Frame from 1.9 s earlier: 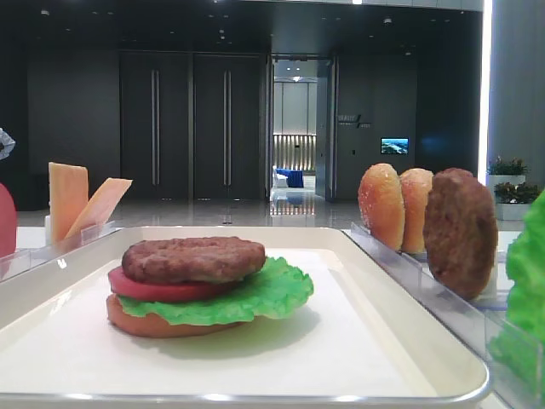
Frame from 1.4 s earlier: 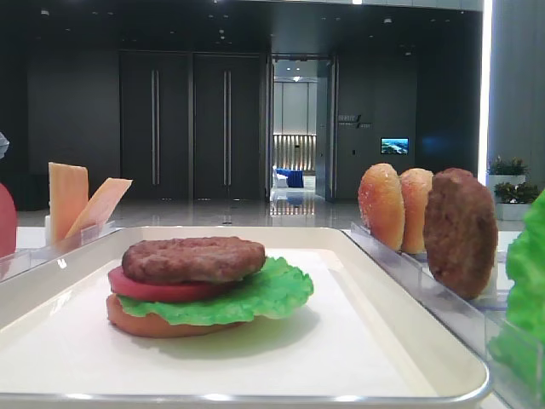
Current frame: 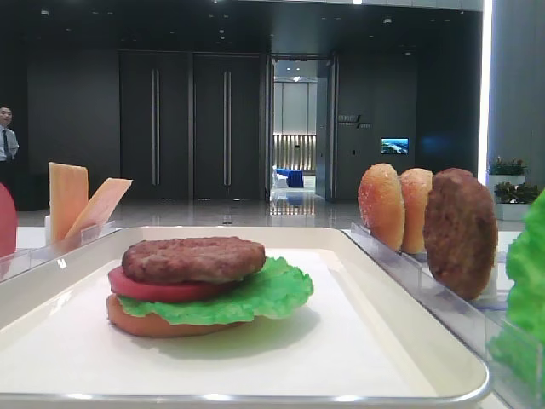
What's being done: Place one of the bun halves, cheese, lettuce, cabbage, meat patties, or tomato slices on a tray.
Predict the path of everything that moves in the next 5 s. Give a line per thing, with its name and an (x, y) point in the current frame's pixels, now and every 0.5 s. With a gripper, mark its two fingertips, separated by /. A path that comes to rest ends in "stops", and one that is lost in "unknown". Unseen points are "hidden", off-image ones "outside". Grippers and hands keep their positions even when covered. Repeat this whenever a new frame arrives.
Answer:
orange cheese slice: (95, 215) (95, 215) (95, 215) (95, 215) (95, 215) (95, 215) (95, 215) (95, 215) (95, 215) (95, 215) (139, 193)
black robot gripper: outside outside outside outside outside (0, 105)/(25, 103) (50, 103)/(98, 100) (57, 157)/(106, 155) (72, 177)/(120, 174) (88, 192)/(136, 188) (134, 173)/(173, 169)

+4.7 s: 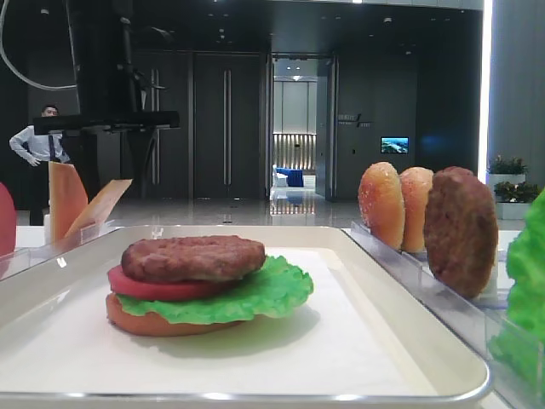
orange cheese slice: (95, 216) (164, 180) (232, 145) (278, 112) (232, 90) (227, 123) (226, 175) (206, 202) (189, 219) (184, 234) (181, 245)
black robot gripper: (95, 197)/(141, 193) (157, 160)/(191, 155) (219, 123)/(241, 118) (259, 88)/(271, 83) (214, 65)/(228, 60) (203, 94)/(219, 85) (195, 140)/(213, 130) (163, 168)/(191, 154) (120, 171)/(171, 148) (76, 115)/(136, 94) (36, 77)/(91, 59)

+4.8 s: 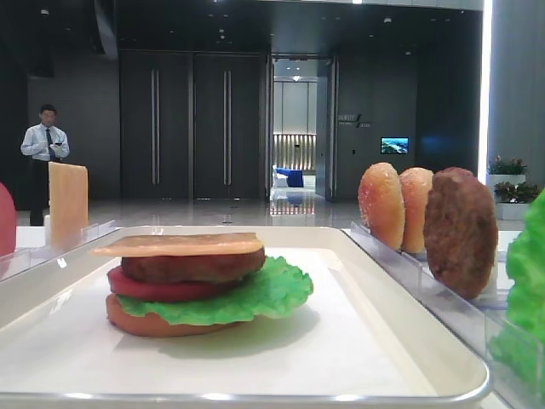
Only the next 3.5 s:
black robot gripper: (46, 77)/(112, 58) (14, 79)/(48, 61) outside outside outside outside outside outside

